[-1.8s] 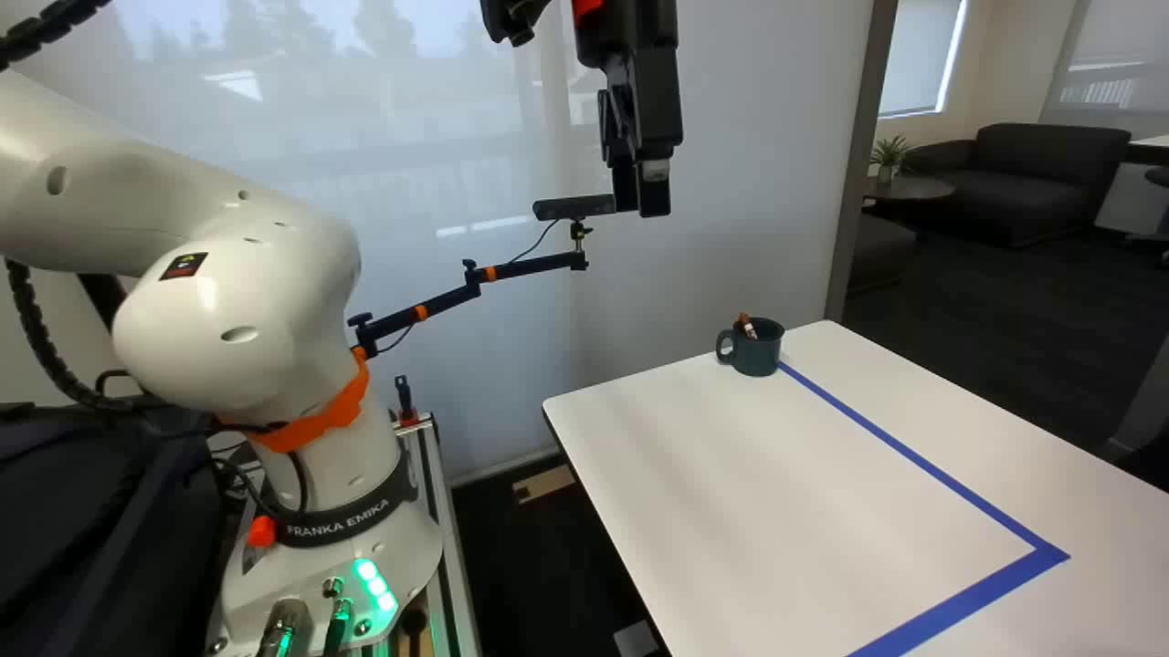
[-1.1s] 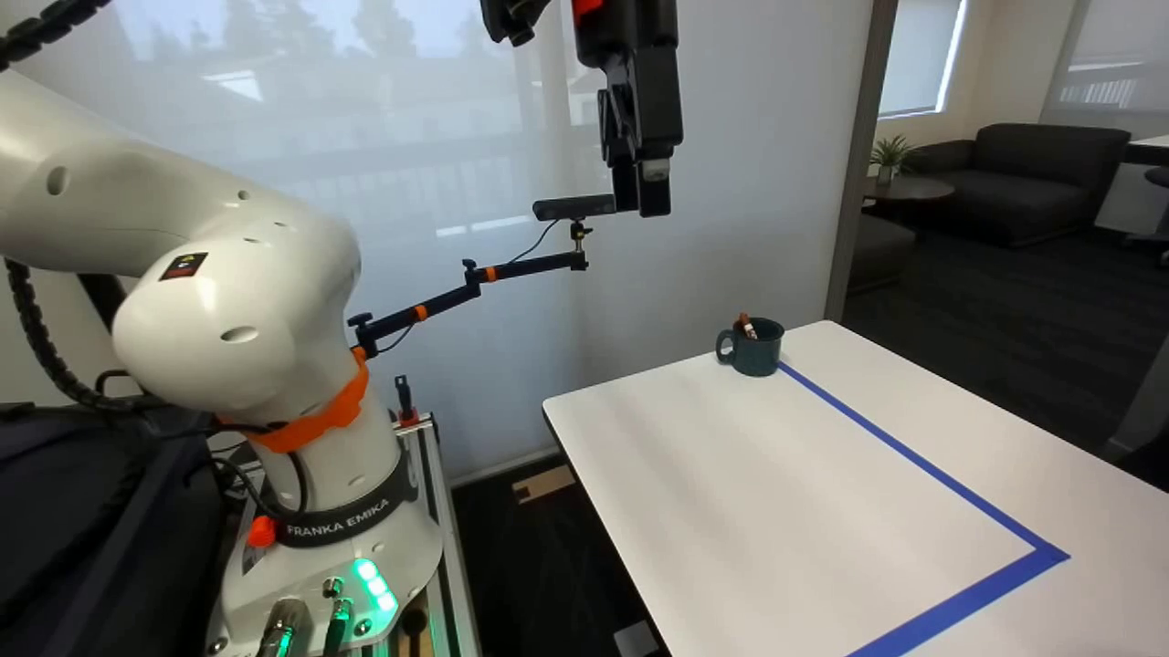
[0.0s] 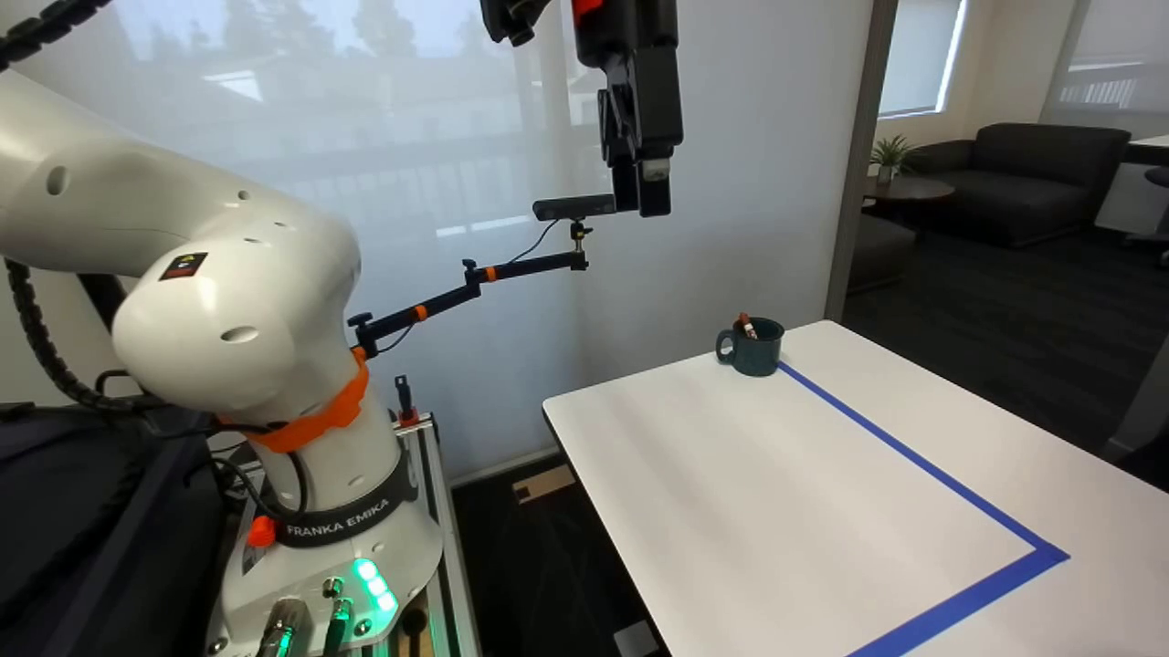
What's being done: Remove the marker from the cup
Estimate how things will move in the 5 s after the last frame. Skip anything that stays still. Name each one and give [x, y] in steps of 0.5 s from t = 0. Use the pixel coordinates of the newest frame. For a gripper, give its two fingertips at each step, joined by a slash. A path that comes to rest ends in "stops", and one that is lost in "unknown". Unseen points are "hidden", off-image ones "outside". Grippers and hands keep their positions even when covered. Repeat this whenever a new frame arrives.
gripper: [657, 215]/[630, 212] [657, 216]/[630, 213] [765, 251]/[691, 253] [1073, 348]/[887, 348] [1156, 299]/[992, 330] [1012, 193]/[919, 233] [908, 168]/[845, 203] [860, 251]/[816, 280] [860, 276]/[829, 304] [846, 274]/[822, 300] [828, 279]/[806, 303]

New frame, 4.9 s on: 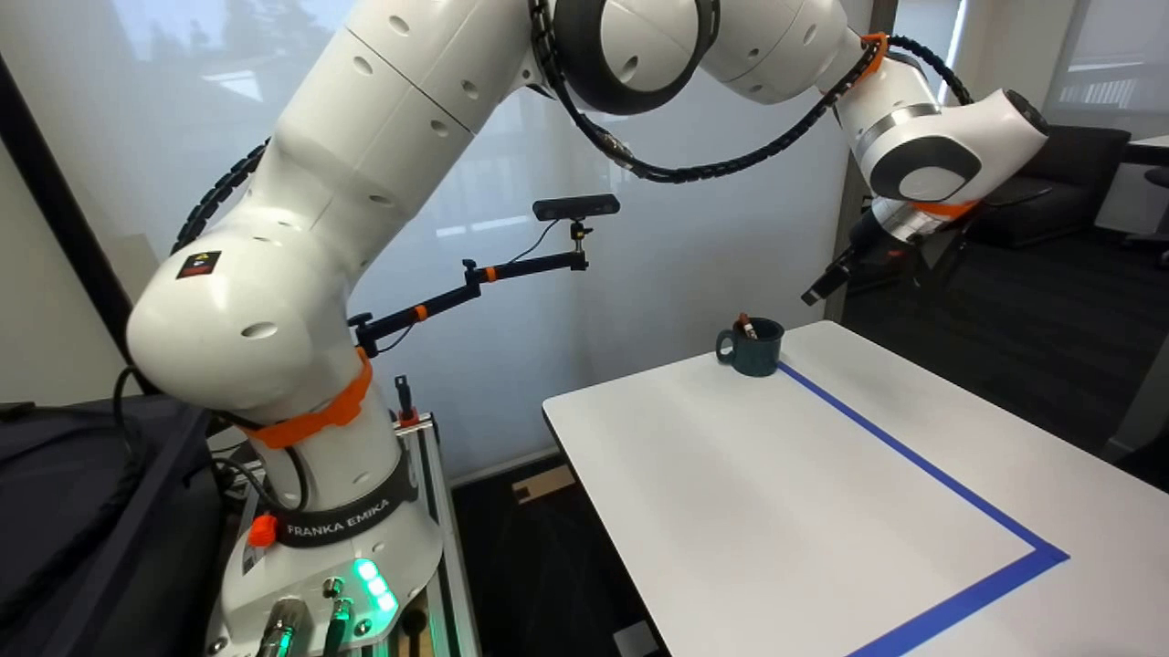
gripper: [831, 278]/[809, 302] [809, 276]/[789, 299] [810, 276]/[790, 299] [815, 273]/[793, 296] [797, 262]/[770, 283] [773, 270]/[745, 286] [774, 288]/[744, 301] [773, 298]/[743, 309] [773, 302]/[742, 312] [768, 309]/[737, 317] [769, 314]/[738, 320]

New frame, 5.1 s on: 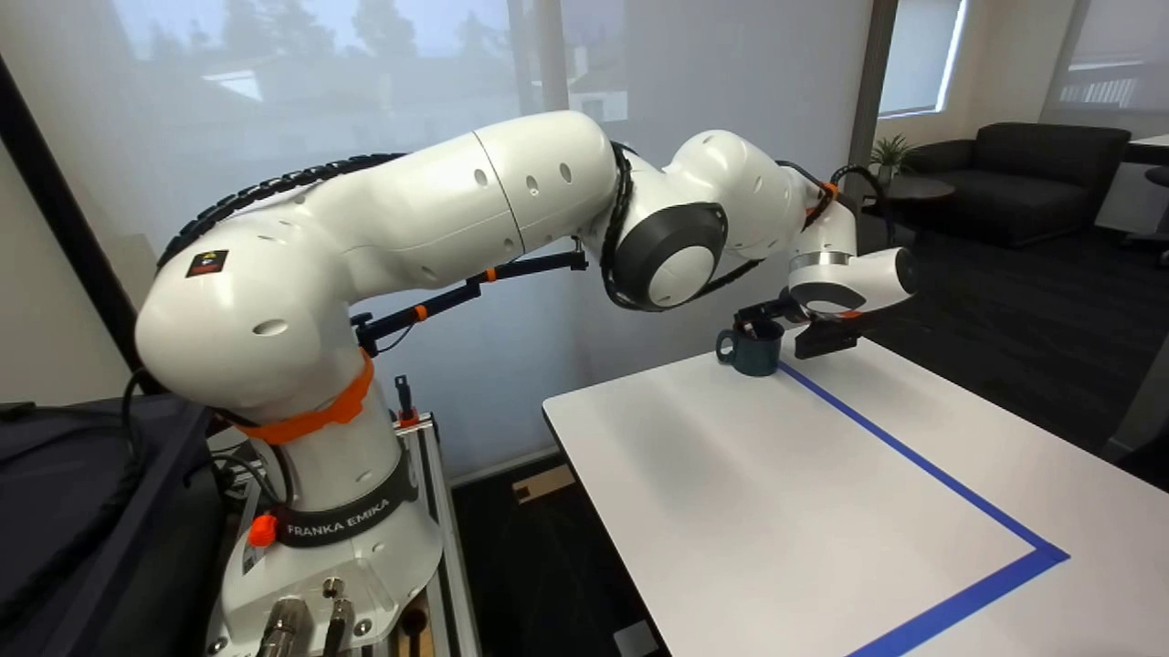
marker with red-brown cap: [753, 338] [753, 338] [753, 338] [753, 338] [753, 338] [757, 327] [760, 310] [759, 300] [753, 306] [742, 302] [720, 323]
gripper: [769, 315]/[738, 321] [762, 318]/[743, 321] [761, 319]/[742, 322] [755, 325]/[740, 328] [751, 327]/[743, 328] [752, 324]/[745, 324] [759, 297]/[752, 298] [759, 286]/[751, 287] [754, 296]/[746, 296] [745, 291]/[736, 290] [724, 315]/[715, 313]

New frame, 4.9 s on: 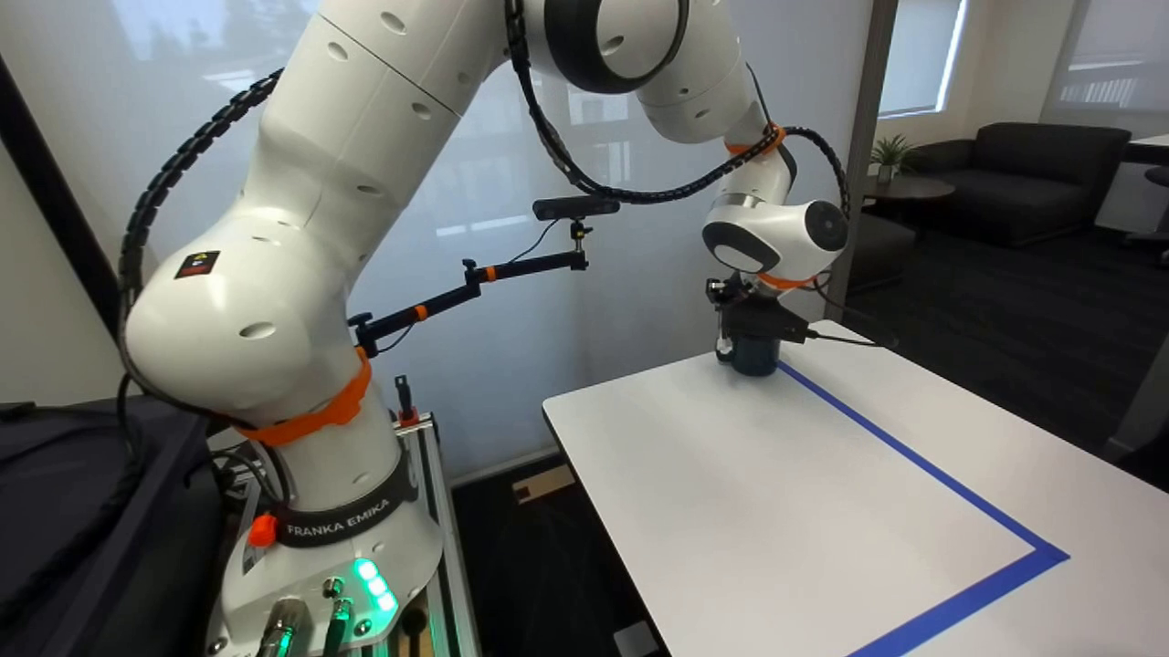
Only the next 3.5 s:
marker with red-brown cap: [722, 319] [708, 348] [689, 365] [679, 377] [669, 389] stops
gripper: [727, 310]/[718, 308] [715, 340]/[706, 337] [694, 351]/[686, 348] [684, 368]/[676, 365] [692, 374]/[670, 367] [711, 365]/[670, 353] [724, 324]/[681, 316] [721, 283]/[675, 279]

